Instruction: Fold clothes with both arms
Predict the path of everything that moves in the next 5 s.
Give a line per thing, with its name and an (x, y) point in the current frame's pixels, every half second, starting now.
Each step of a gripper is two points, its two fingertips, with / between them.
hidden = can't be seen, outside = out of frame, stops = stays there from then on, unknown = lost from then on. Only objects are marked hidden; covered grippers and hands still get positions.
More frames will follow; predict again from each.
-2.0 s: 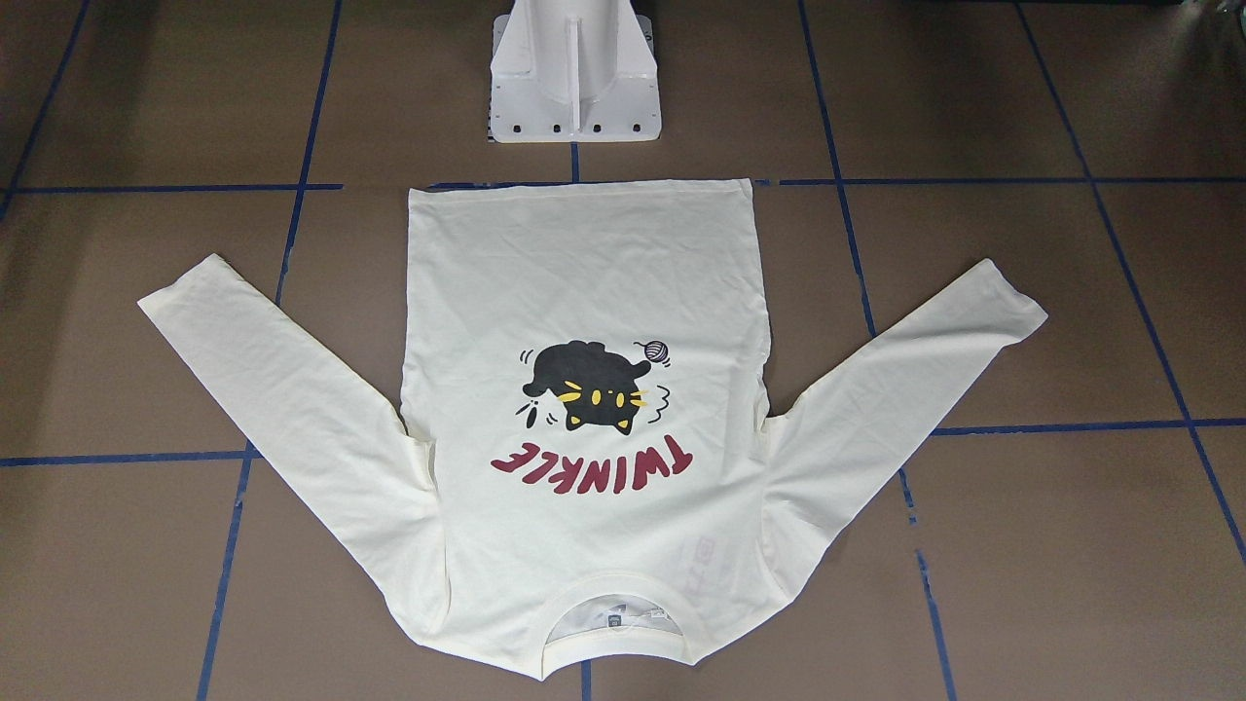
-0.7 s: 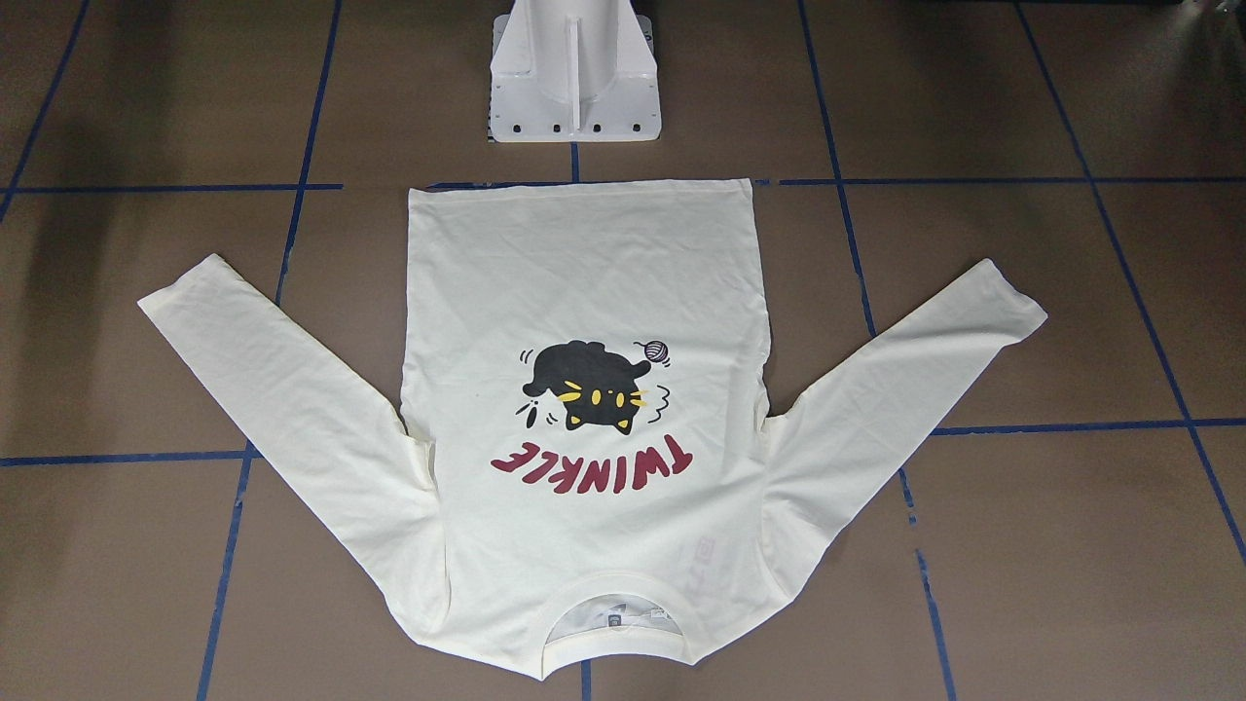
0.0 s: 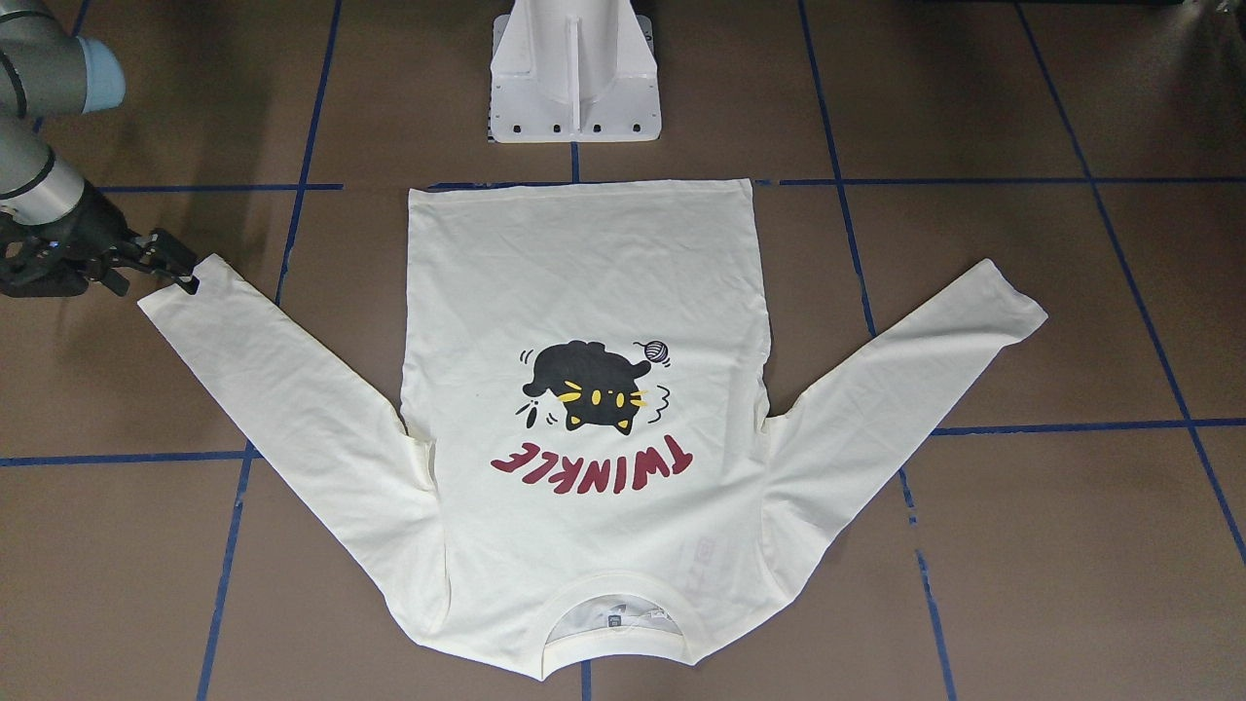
white long-sleeve shirt: (592, 428) (592, 428) (592, 428) (592, 428) (592, 428) (604, 430) (617, 431) (630, 432) stops
robot's left gripper: outside outside outside outside outside outside outside outside outside outside (1236, 295)/(1171, 294)
robot's right gripper: (193, 290)/(128, 291) (219, 287)/(155, 287) (219, 285)/(170, 286) (203, 287)/(193, 287) (202, 296)/(200, 296) (292, 376)/(289, 376) (465, 454)/(463, 454) (681, 389)/(678, 391) (781, 315)/(769, 324) (791, 311)/(728, 347) (669, 379)/(590, 396)

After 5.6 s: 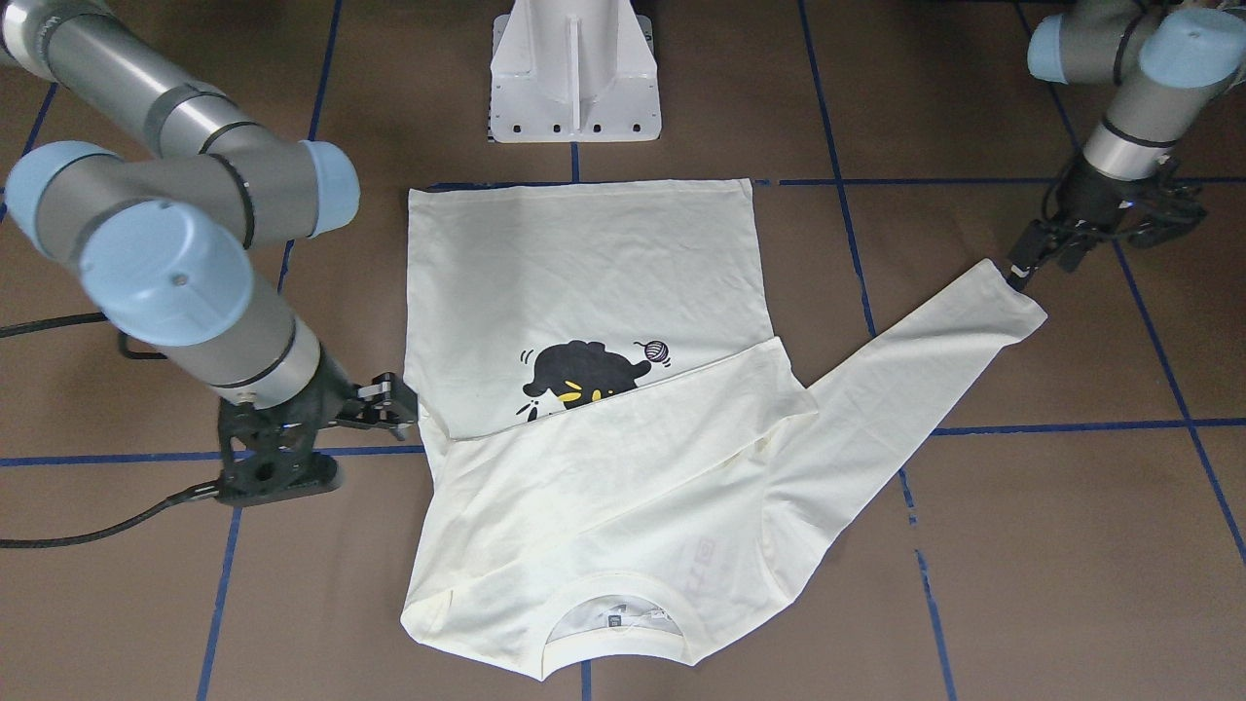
white long-sleeve shirt: (635, 428) (635, 428) (635, 428) (635, 428) (635, 428) (630, 428) (619, 428) (607, 428) (598, 428) stops
robot's left gripper: (1064, 274)/(1016, 291) (1021, 274)/(975, 295) (1028, 280)/(985, 300) (1016, 289)/(991, 301) (997, 293)/(994, 294) (982, 293)/(981, 294) (916, 354)/(915, 354) (734, 361)/(732, 362) (527, 348)/(525, 348) (439, 336)/(436, 336) (487, 332)/(425, 336)
robot's right gripper: (415, 433)/(329, 448) (293, 447)/(206, 463) (288, 447)/(200, 463) (288, 446)/(200, 463) (286, 446)/(198, 463) (249, 432)/(162, 447) (172, 383)/(88, 392) (149, 364)/(65, 370) stops

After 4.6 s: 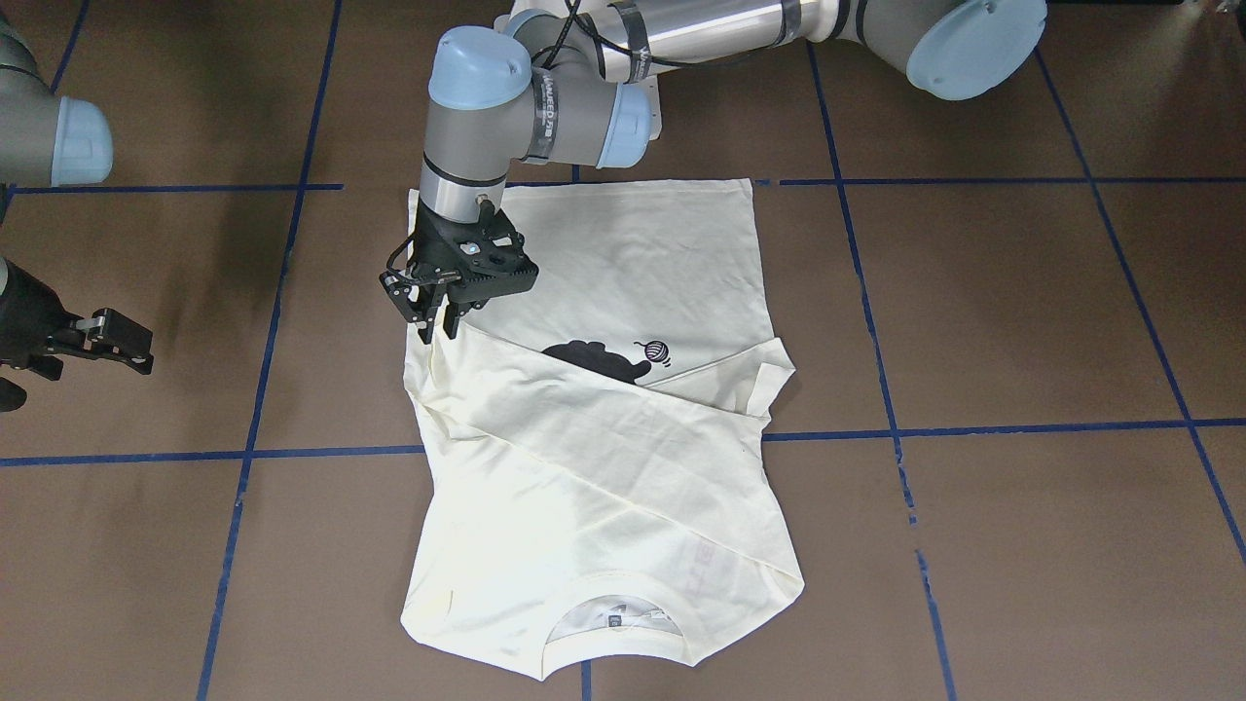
robot's left gripper: (436, 340)/(427, 342) (506, 322)/(435, 325) (646, 288)/(571, 284) (774, 240)/(697, 231) (789, 237)/(711, 228) (791, 236)/(713, 227) (793, 236)/(714, 228) (794, 238)/(717, 231) (800, 217)/(733, 221) (750, 188)/(699, 203) (751, 185)/(704, 200)
robot's right gripper: (149, 367)/(65, 372) (161, 364)/(77, 370) (295, 316)/(221, 319) (420, 230)/(357, 232) (449, 199)/(390, 199) (441, 202)/(404, 201) (432, 210)/(407, 209) (423, 208)/(422, 208) (428, 198)/(427, 198) (410, 179)/(408, 179) (402, 179)/(401, 179)

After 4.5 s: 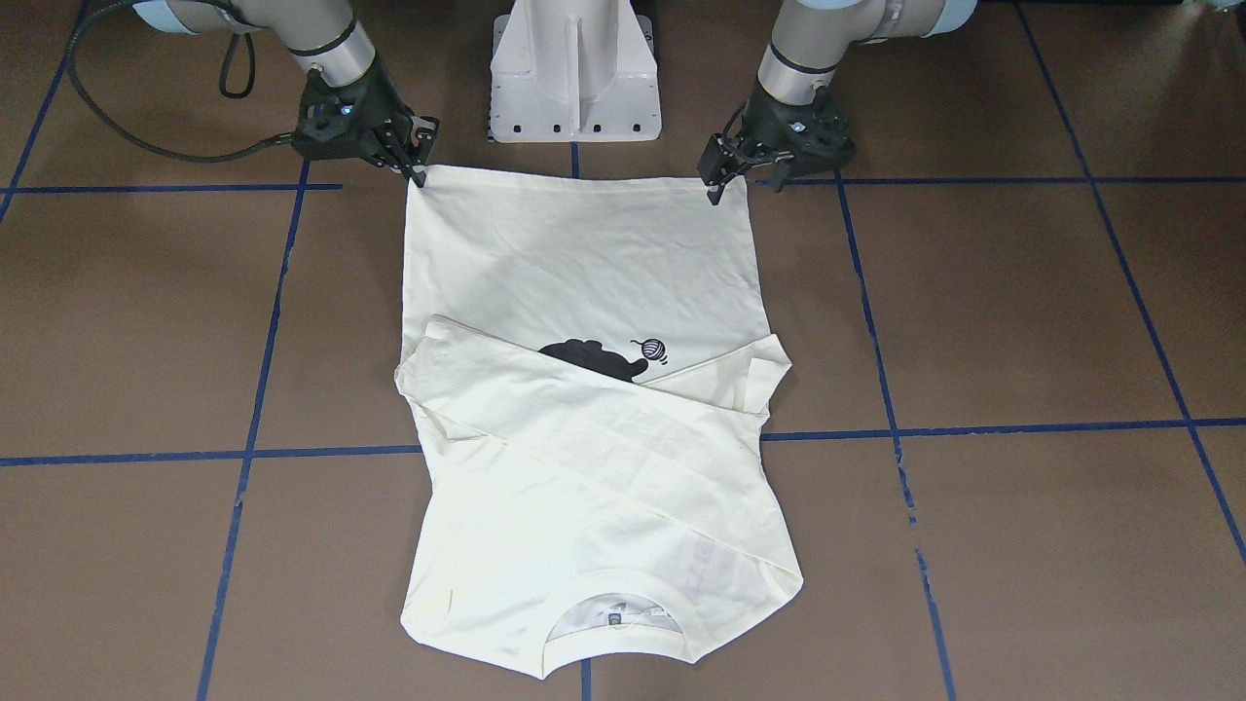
white long-sleeve shirt: (592, 425) (591, 425) (590, 425) (590, 425) (590, 424) (590, 422) (590, 420) (587, 379) (585, 338) (586, 347) (589, 367)
robot's left gripper: (750, 188)/(699, 203) (751, 185)/(704, 200) (738, 177)/(693, 192) (731, 175)/(690, 189) (731, 182)/(695, 195) (725, 188)/(703, 196) (715, 187)/(713, 188) (720, 154)/(718, 154) (722, 100)/(720, 100) (714, 80)/(713, 80) (731, 157)/(730, 157)
robot's right gripper: (410, 179)/(408, 179) (402, 179)/(401, 179) (403, 180)/(401, 180) (404, 180)/(403, 180) (406, 179)/(405, 180) (407, 179)/(405, 179) (407, 178)/(406, 178) (401, 166)/(399, 167) (407, 118)/(405, 118) (423, 108)/(422, 109) (433, 195)/(432, 195)

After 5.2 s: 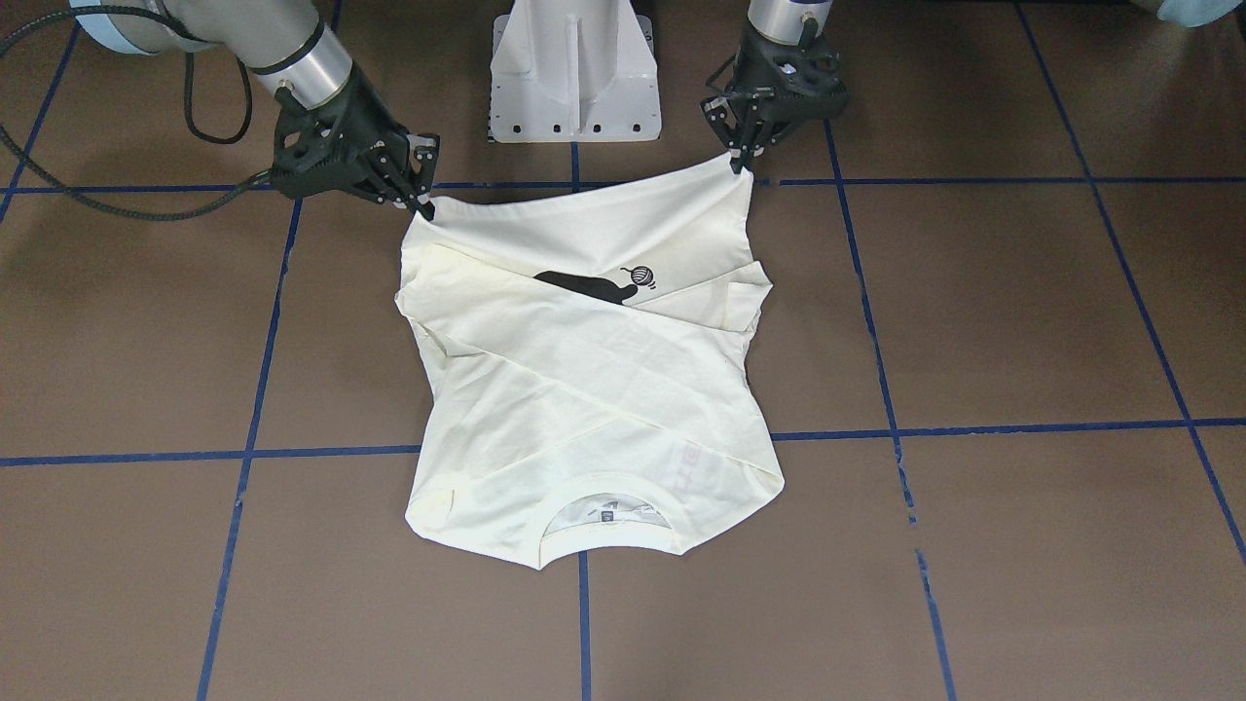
white long-sleeve shirt: (590, 374) (593, 397) (596, 420) (601, 429) (604, 434) (604, 434) (604, 434) (604, 434) (604, 433) (603, 432) (564, 380)
robot's left gripper: (747, 194)/(745, 194) (791, 308)/(788, 308) (815, 434)/(813, 435) (837, 470)/(835, 470) (830, 475)/(828, 476) (825, 475)/(822, 475) (853, 459)/(789, 472) (848, 431)/(773, 444) (841, 423)/(765, 435) stops
robot's right gripper: (428, 235)/(426, 235) (395, 360)/(393, 361) (396, 442)/(395, 442) (396, 502)/(394, 502) (394, 513)/(392, 513) (410, 507)/(400, 506) (440, 493)/(373, 494) (451, 400)/(382, 404) (456, 363)/(397, 365) (433, 350)/(428, 350) (424, 259)/(421, 259)

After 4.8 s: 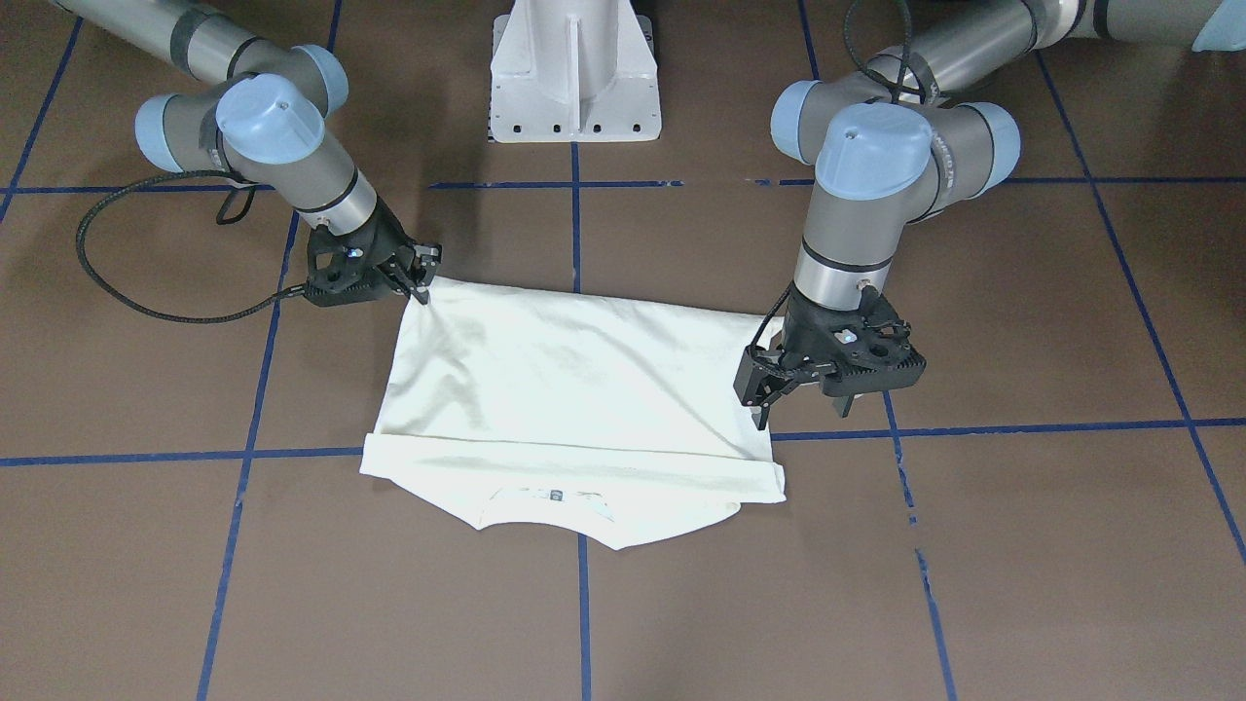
white long-sleeve shirt: (580, 407) (544, 350) (509, 293) (502, 282) (502, 282) (503, 282) (512, 293) (540, 333) (568, 373) (580, 391) (580, 391)
robot's left gripper: (835, 419)/(759, 430) (827, 410)/(750, 420) (779, 377)/(706, 383) (743, 326)/(686, 340) (700, 281)/(654, 298) (678, 282)/(658, 290) (677, 298)/(676, 299) (718, 394)/(717, 394) (684, 517)/(681, 518) (729, 542)/(681, 551) (832, 496)/(753, 505)
robot's right gripper: (426, 308)/(423, 308) (424, 196)/(422, 197) (441, 103)/(426, 108) (467, 136)/(409, 157) (456, 188)/(394, 206) (451, 196)/(389, 214) (450, 197)/(388, 214) (446, 199)/(383, 216) (438, 215)/(375, 229) (432, 232)/(369, 242) (471, 233)/(403, 239)

